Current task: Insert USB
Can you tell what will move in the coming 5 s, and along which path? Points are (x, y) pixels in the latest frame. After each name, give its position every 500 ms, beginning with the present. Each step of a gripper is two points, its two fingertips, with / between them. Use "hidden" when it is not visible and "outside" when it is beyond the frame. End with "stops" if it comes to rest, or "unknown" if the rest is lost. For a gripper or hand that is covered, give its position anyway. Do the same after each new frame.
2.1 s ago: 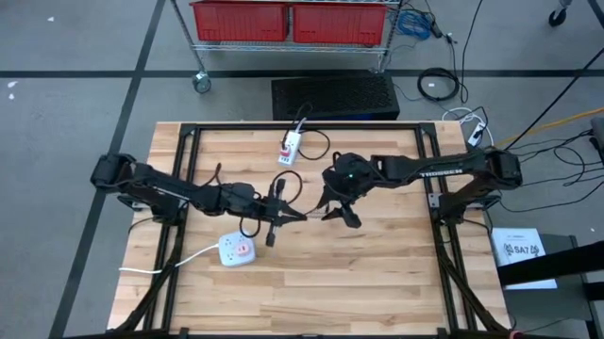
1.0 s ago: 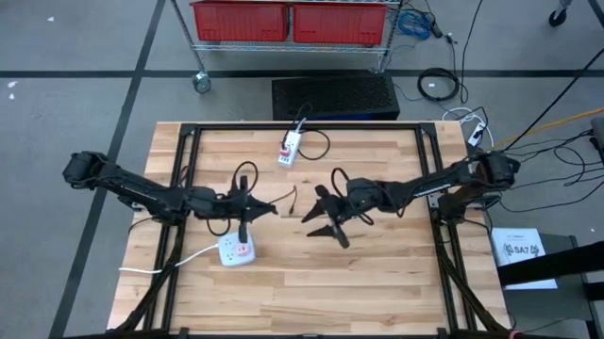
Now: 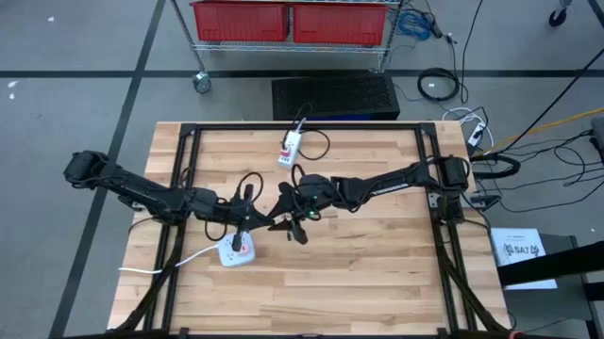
short black USB cable: (283, 216) (280, 213) (280, 208) (279, 204) (279, 204) (281, 203) (290, 198) (295, 197) (280, 217) (263, 225) (260, 222)
robot's left gripper: (274, 222)/(274, 223) (275, 220)/(275, 221) (275, 214)/(275, 214) (274, 209)/(274, 209) (274, 209)/(274, 209) (274, 210)/(274, 211) (271, 201)/(272, 210) (242, 244)/(242, 244) (232, 263)/(232, 263) stops
robot's right gripper: (267, 228)/(266, 219) (266, 224)/(266, 223) (267, 219)/(267, 217) (266, 216)/(267, 207) (266, 214)/(267, 212) (267, 216)/(267, 216) (269, 215)/(269, 215) (281, 207)/(281, 207) (263, 228)/(263, 228) (244, 242)/(244, 242) (242, 236)/(242, 236)

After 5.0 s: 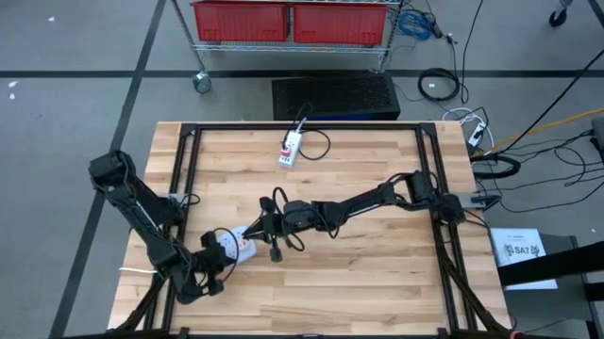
short black USB cable: (260, 222) (256, 223) (257, 223) (257, 223) (257, 223) (256, 223) (260, 222) (262, 233) (263, 240) stops
square white power strip: (236, 245) (236, 245) (235, 244) (234, 244) (234, 244) (238, 251) (244, 255) stops
robot's left gripper: (235, 261)/(235, 261) (237, 260)/(237, 260) (244, 262)/(244, 262) (236, 256)/(236, 256) (212, 242)/(212, 242) (221, 245)/(221, 245) (224, 250)/(224, 250) (233, 258)/(233, 258) (239, 257)/(239, 257) (242, 253)/(242, 253) (243, 253)/(243, 253)
robot's right gripper: (242, 236)/(242, 236) (240, 237)/(240, 237) (241, 236)/(241, 236) (241, 237)/(241, 237) (241, 237)/(241, 237) (240, 237)/(240, 237) (243, 235)/(243, 235) (247, 245)/(247, 245) stops

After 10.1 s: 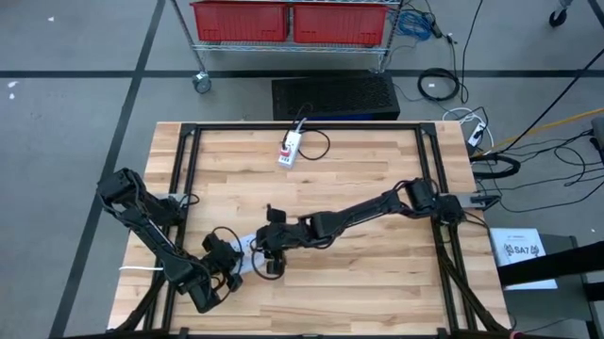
robot's left gripper: (244, 254)/(244, 254) (244, 253)/(244, 254) (241, 249)/(241, 249) (238, 252)/(238, 252) (247, 254)/(247, 254) (242, 252)/(242, 252) (242, 253)/(242, 253) (242, 253)/(242, 253) (234, 253)/(234, 253) (228, 223)/(228, 223) (247, 205)/(247, 205)
robot's right gripper: (255, 249)/(256, 241) (262, 252)/(262, 248) (266, 251)/(266, 251) (267, 251)/(267, 251) (269, 250)/(269, 250) (270, 248)/(270, 248) (270, 248)/(270, 248) (270, 248)/(270, 248) (276, 251)/(276, 251) (292, 241)/(292, 241) (319, 209)/(319, 209)

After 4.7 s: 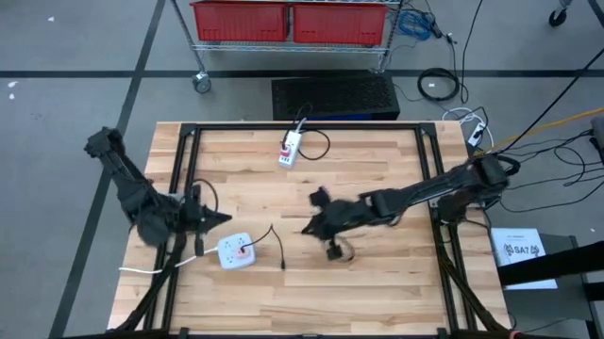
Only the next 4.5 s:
robot's left gripper: (232, 217)/(232, 217) (253, 193)/(253, 193) (245, 193)/(245, 194) (241, 185)/(241, 185) stops
robot's right gripper: (301, 233)/(301, 233) (335, 196)/(335, 196) (370, 191)/(370, 191) (381, 182)/(381, 182) (380, 177)/(380, 177) stops

